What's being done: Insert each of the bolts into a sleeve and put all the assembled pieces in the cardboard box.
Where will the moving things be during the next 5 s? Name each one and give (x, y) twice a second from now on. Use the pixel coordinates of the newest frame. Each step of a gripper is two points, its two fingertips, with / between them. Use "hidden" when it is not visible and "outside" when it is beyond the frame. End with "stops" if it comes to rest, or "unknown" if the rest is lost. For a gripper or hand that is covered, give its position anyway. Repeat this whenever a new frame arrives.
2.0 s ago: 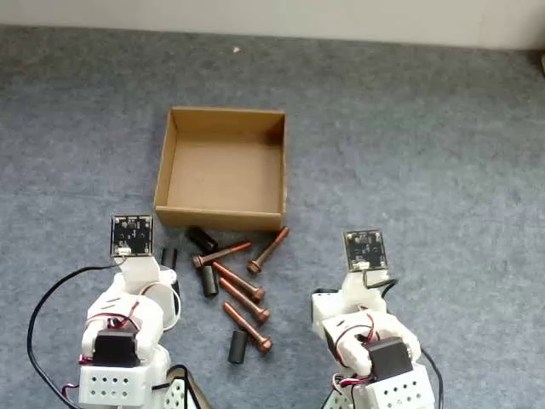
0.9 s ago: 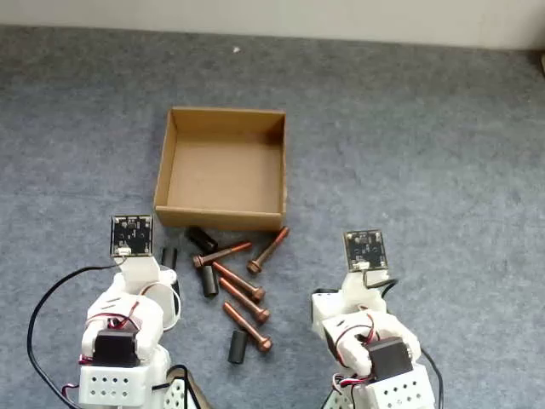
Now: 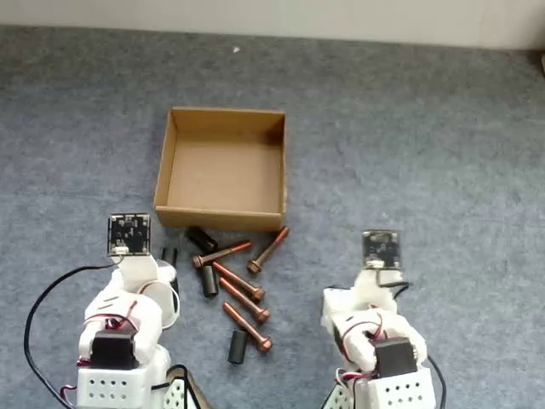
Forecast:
left gripper: (145, 278)/(153, 278) (116, 274)/(124, 274) (116, 274)/(124, 274) (106, 276)/(115, 276) (97, 278)/(106, 277) (88, 279)/(96, 278) (101, 276)/(109, 275) (131, 266)/(140, 269) (173, 249)/(184, 257) (217, 260)/(221, 285) (236, 265)/(232, 287)
right gripper: (342, 290)/(359, 289) (352, 255)/(381, 251) (304, 251)/(332, 237) (269, 261)/(295, 249) (234, 272)/(258, 261) (199, 282)/(221, 273) (235, 250)/(252, 245) (309, 235)/(326, 234) (370, 240)/(387, 245) (385, 239)/(399, 246) (385, 239)/(399, 246)

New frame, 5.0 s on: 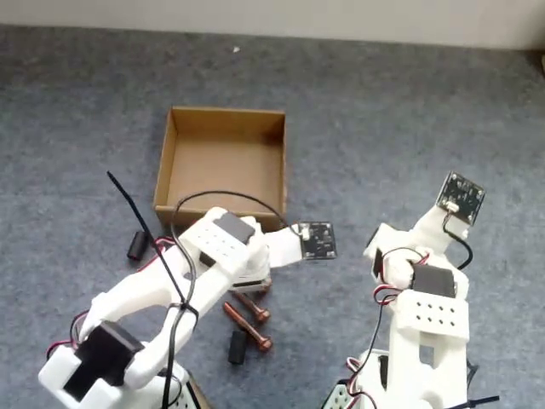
black sleeve: hidden hidden hidden (389, 228) (324, 212) (258, 213) (232, 215) (234, 214) (235, 214) (235, 218) (247, 221)
copper bolt: (243, 279) (244, 279) hidden hidden (188, 175) (184, 163) (201, 163) (215, 165) (220, 174) (223, 185) (245, 215)
copper bolt: (245, 300) (244, 302) (237, 310) stops
black sleeve: (238, 347) (235, 347) (227, 349) stops
left gripper: (236, 265)/(232, 287) (240, 272)/(237, 289) (246, 280)/(244, 290) (231, 246)/(234, 256) (198, 189)/(209, 195) (177, 150)/(194, 153) (192, 150)/(211, 151) (206, 151)/(225, 153) (210, 161)/(230, 162) (212, 171)/(237, 172) (201, 180)/(236, 187)
right gripper: (385, 239)/(399, 246) (385, 239)/(399, 246) (384, 237)/(399, 244) (381, 228)/(397, 235) (313, 215)/(333, 211) (245, 218)/(266, 206) (220, 219)/(239, 204) (223, 218)/(240, 203) (224, 219)/(241, 203) (225, 223)/(242, 208) (236, 225)/(256, 212)

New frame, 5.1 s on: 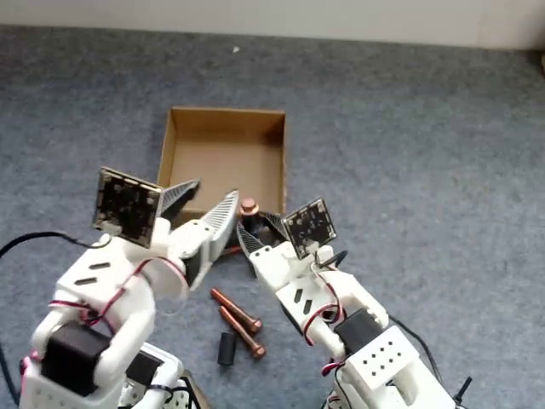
black sleeve: (250, 222) (270, 188) (250, 158) hidden (272, 176) (272, 176) (272, 176) hidden (272, 176) stops
copper bolt: (250, 222) (271, 189) (250, 159) hidden (272, 184) (272, 184) (272, 184) hidden (272, 184) stops
black sleeve: hidden (202, 239) (202, 239) (202, 239) hidden hidden hidden hidden hidden hidden (378, 223)
copper bolt: (221, 254) (221, 254) (221, 254) (221, 254) hidden hidden (226, 264) (226, 264) (226, 264) hidden (226, 264)
left gripper: (198, 181)/(236, 191) (112, 211)/(150, 208) (81, 251)/(117, 242) (66, 258)/(99, 247) (66, 259)/(98, 247) (66, 259)/(98, 247) (70, 253)/(103, 242) (105, 229)/(141, 225) (191, 240)/(219, 256) (212, 276)/(223, 302) (229, 290)/(228, 316)
right gripper: (238, 225)/(260, 213) (259, 194)/(280, 185) (241, 169)/(261, 160) (225, 204)/(252, 189) (196, 245)/(219, 230) (192, 237)/(211, 225) (206, 223)/(220, 213) (275, 199)/(292, 194) (358, 215)/(375, 216) (363, 228)/(381, 229) (369, 222)/(387, 222)

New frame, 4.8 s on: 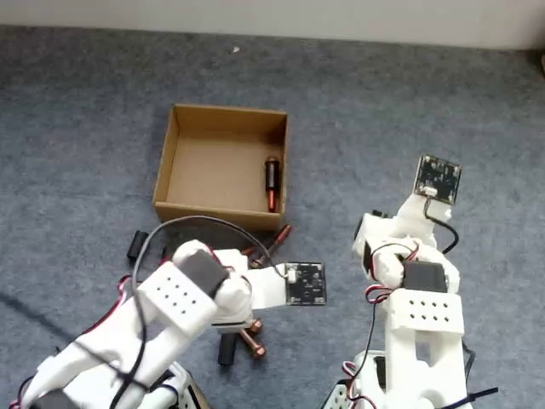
black sleeve: (379, 222) (377, 226) (377, 226) (377, 226) (357, 229) (314, 233) (286, 232) (263, 230) stops
copper bolt: (237, 310) (238, 310) (245, 300) hidden hidden (223, 193) (235, 194) (251, 196) (252, 197) (249, 198) (257, 220)
left gripper: (223, 287)/(223, 315) (238, 295)/(235, 317) (242, 292)/(241, 303) (243, 274)/(245, 284) (236, 222)/(247, 229) (221, 191)/(235, 196) (229, 187)/(244, 191) (244, 188)/(258, 192) (244, 189)/(259, 192) (241, 189)/(256, 192) (225, 202)/(262, 214)
right gripper: (370, 221)/(387, 222) (368, 224)/(387, 222) (368, 224)/(387, 222) (368, 224)/(387, 222) (347, 230)/(366, 227) (303, 236)/(324, 232) (275, 237)/(295, 228) (252, 237)/(271, 222) (248, 237)/(266, 221) (248, 238)/(266, 221) (251, 234)/(268, 215)

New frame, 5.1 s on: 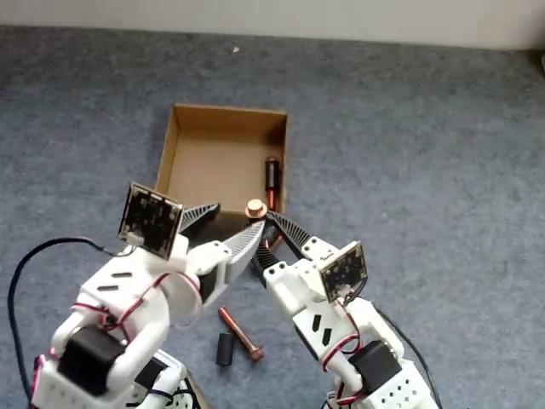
black sleeve: (260, 227) (283, 234) hidden hidden hidden hidden (255, 184) stops
copper bolt: (260, 227) (283, 235) (276, 218) (261, 194) (255, 185) stops
left gripper: (220, 206)/(264, 222) (132, 223)/(171, 226) (110, 232)/(148, 231) (106, 239)/(142, 236) (98, 246)/(133, 240) (88, 252)/(122, 245) (83, 256)/(115, 247) stops
right gripper: (251, 233)/(269, 213) (272, 235)/(292, 225) (264, 203)/(289, 197) (249, 163)/(280, 158) (237, 200)/(270, 194) (228, 288)/(259, 279) (222, 344)/(251, 332) (219, 350)/(246, 338) (219, 347)/(243, 335) (222, 337)/(242, 326) (224, 327)/(240, 317)

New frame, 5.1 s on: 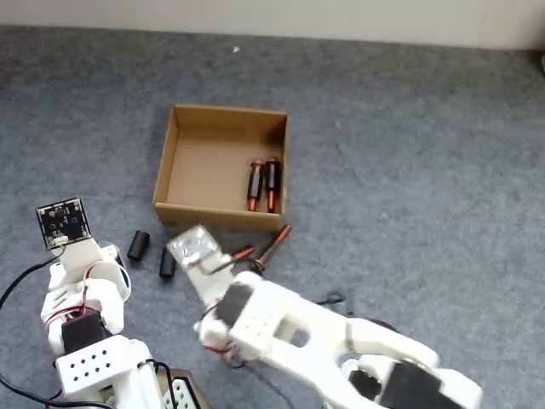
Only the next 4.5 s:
left gripper: (83, 256)/(115, 247) (83, 256)/(115, 247) (83, 256)/(115, 247) (83, 256)/(115, 247) (83, 256)/(115, 247) (83, 241)/(116, 234) (142, 259)/(169, 270) (207, 288)/(218, 312) (244, 304)/(240, 328) (252, 310)/(248, 324)
right gripper: (225, 325)/(240, 315) (273, 279)/(289, 269) (275, 289)/(292, 280) (275, 287)/(296, 276) (278, 282)/(293, 274) (310, 261)/(327, 256) (368, 240)/(383, 244) (402, 236)/(415, 245) (415, 239)/(427, 249) (415, 239)/(427, 249)

